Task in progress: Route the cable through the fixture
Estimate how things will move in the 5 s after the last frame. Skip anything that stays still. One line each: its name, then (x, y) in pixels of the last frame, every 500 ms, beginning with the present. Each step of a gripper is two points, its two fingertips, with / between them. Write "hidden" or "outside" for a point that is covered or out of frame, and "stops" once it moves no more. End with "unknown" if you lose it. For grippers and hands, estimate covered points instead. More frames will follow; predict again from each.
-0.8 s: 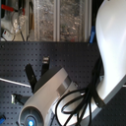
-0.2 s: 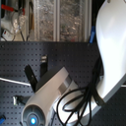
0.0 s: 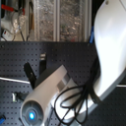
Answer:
white cable: (62, 88) (62, 84) (61, 82) (61, 83) (61, 82) stops
robot gripper: (54, 86)/(55, 88) (47, 79)/(48, 81) (41, 76)/(41, 79) (39, 77)/(39, 79) (40, 76)/(40, 78) (41, 74)/(42, 76) (42, 73)/(42, 75) (42, 73)/(42, 76) (42, 74)/(41, 76) (39, 73)/(39, 75) (40, 74)/(40, 77)

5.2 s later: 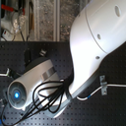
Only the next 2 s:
robot gripper: (43, 77)/(43, 79) (41, 75)/(40, 77) (39, 73)/(38, 75) (40, 73)/(39, 75) (41, 72)/(40, 74)

